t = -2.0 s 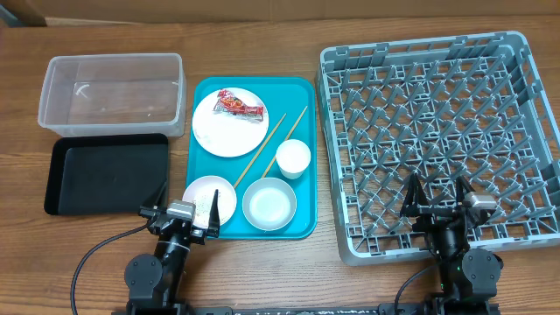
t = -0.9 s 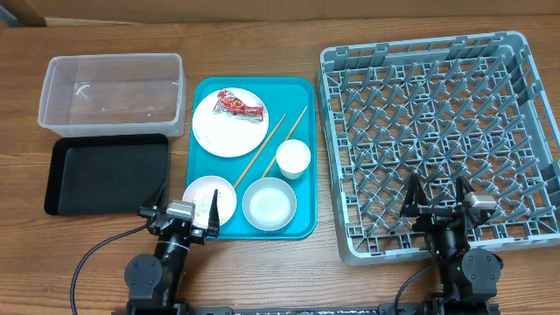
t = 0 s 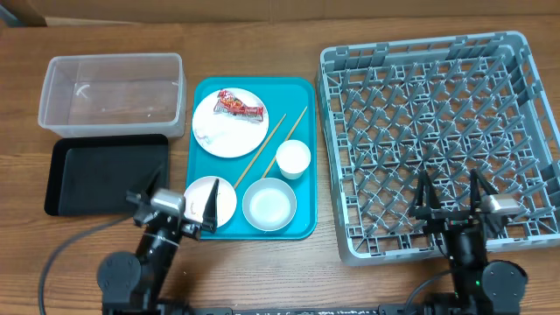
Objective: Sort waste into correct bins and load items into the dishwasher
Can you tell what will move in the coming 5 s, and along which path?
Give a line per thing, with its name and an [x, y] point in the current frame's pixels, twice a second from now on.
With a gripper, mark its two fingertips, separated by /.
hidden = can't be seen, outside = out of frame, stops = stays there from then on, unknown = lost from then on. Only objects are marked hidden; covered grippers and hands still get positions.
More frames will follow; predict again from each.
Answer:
white paper napkin: [224, 125] [224, 125] [224, 125] [224, 125] [232, 103] [182, 80] [152, 88] [144, 99] stops
red snack wrapper: [239, 106] [239, 106] [239, 106] [240, 107] [261, 106] [273, 102] [275, 101] [275, 101] [277, 103] [275, 99] [227, 91]
robot's left gripper: [164, 162]/[216, 178] [175, 110]/[220, 123] [195, 116]/[234, 114] [216, 137]/[236, 137] [221, 122]/[221, 122] [177, 92]/[178, 92] [136, 108]/[174, 92] [265, 67]/[294, 91] [277, 89]/[288, 105] [282, 103]/[282, 103] [238, 60]/[238, 60]
robot's right gripper: [434, 172]/[485, 168] [437, 142]/[489, 144] [404, 137]/[447, 141] [403, 137]/[447, 141] [403, 137]/[447, 141] [403, 137]/[447, 141] [403, 136]/[447, 140] [403, 137]/[447, 141] stops

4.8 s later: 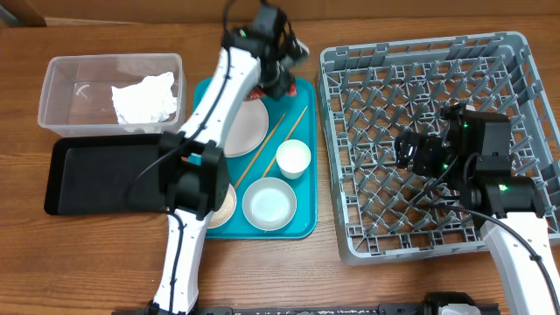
red snack wrapper: [272, 91] [159, 91] [126, 99] [120, 103] stops
pink bowl: [209, 201] [209, 201] [209, 201] [209, 201] [209, 201] [209, 201] [208, 200] [206, 197] [207, 183] [156, 182] [120, 167]
white rice: [208, 206] [208, 206] [208, 206] [208, 206] [208, 206] [208, 206] [208, 205] [206, 203] [205, 188] [153, 186] [115, 184]
robot's left gripper: [277, 86]/[277, 86] [158, 71]/[158, 71] [128, 89]/[162, 79] [168, 73]/[199, 71] [254, 138]/[278, 145] [228, 171]/[248, 169] [227, 188]/[240, 186] [232, 193]/[232, 193] [231, 181]/[231, 181] [175, 171]/[175, 171] [120, 156]/[120, 156]
robot's right gripper: [403, 142]/[446, 146] [402, 140]/[446, 144] [402, 138]/[445, 141] [391, 141]/[431, 142] [405, 147]/[449, 149] stops

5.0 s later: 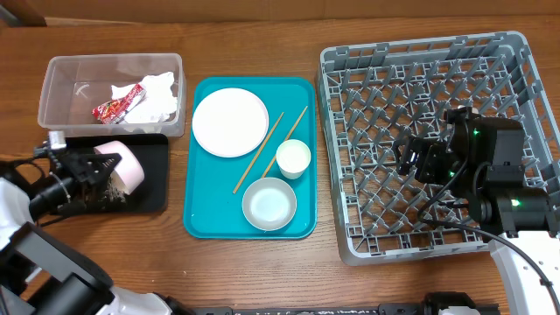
pink bowl: [120, 167] [115, 152] [110, 150] [139, 151] [179, 159] [215, 174] stops
white cup: [293, 158] [293, 158] [293, 158] [293, 158] [293, 158] [293, 158] [292, 160] [290, 163] [289, 153] [289, 135] [290, 116]
robot's left gripper: [120, 156]/[120, 156] [103, 144]/[103, 144] [100, 143]/[100, 142] [118, 148]/[118, 148] [209, 155]/[209, 155] [236, 183]/[246, 184] [252, 117]/[279, 125] [284, 145]/[284, 145] [260, 125]/[260, 125] [269, 110]/[269, 110] [276, 110]/[276, 110]
robot's right gripper: [401, 147]/[445, 149] [401, 147]/[444, 149] [401, 146]/[445, 148] [401, 145]/[444, 147] [401, 145]/[444, 147] [401, 146]/[444, 148] [401, 146]/[444, 148] [401, 146]/[444, 148] [346, 112]/[371, 99] [288, 133]/[292, 118] [287, 124]/[292, 105]

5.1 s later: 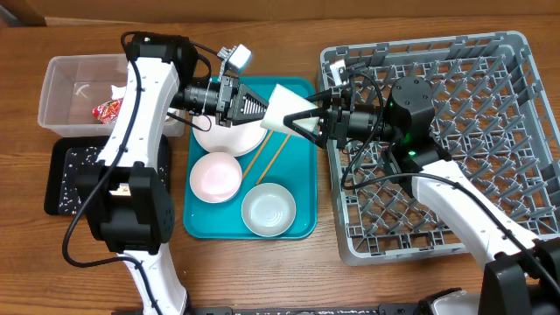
white cup: [290, 112] [327, 144] [358, 175] [362, 205] [366, 229] stops
pale grey bowl: [269, 209] [269, 209] [269, 209] [269, 209] [269, 209] [270, 208] [289, 183] [362, 81] [381, 51] [364, 69] [352, 94]
robot's left gripper: [276, 110]/[276, 110] [260, 102]/[268, 100] [230, 104]/[250, 104] [225, 105]/[246, 106] [198, 76]/[224, 76] [121, 66]/[176, 59] stops
robot's right gripper: [288, 121]/[292, 105] [307, 121]/[316, 118] [368, 191]/[398, 194] [377, 223]/[408, 229] [337, 158]/[375, 160] [294, 197]/[310, 190] [306, 189]/[307, 189] [397, 62]/[397, 62] [399, 61]/[400, 61] [386, 76]/[387, 76] [338, 113]/[365, 103]

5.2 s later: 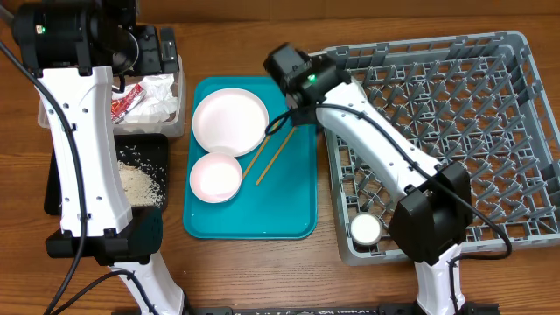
pink bowl: [216, 178] [216, 178] [216, 178] [255, 165] [367, 112] [390, 129] [373, 144] [364, 156] [358, 168] stops
robot's right gripper: [305, 112]/[339, 104] [232, 165]/[255, 161] [241, 176]/[247, 176] [275, 172]/[275, 172] [394, 120]/[394, 120] [411, 129]/[411, 129] [380, 144]/[392, 142] [332, 146]/[368, 141] [262, 97]/[285, 97] [259, 116]/[277, 117] [259, 123]/[267, 124]

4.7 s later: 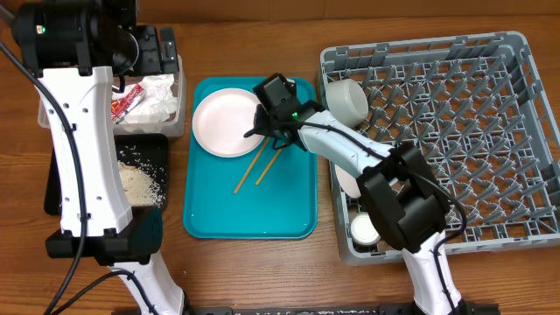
pink plate: [230, 123] [229, 123] [228, 123] [262, 97] [391, 42] [396, 61] [401, 81] [401, 85] stops
robot's right gripper: [260, 120]/[274, 121] [262, 125]/[266, 126] [266, 127]/[266, 127] [312, 96]/[312, 96] [446, 66]/[446, 66] [446, 85]/[447, 85] [427, 83]/[436, 84] [391, 86]/[433, 87] [277, 106]/[312, 104] [275, 147]/[289, 153] [279, 152]/[284, 155]

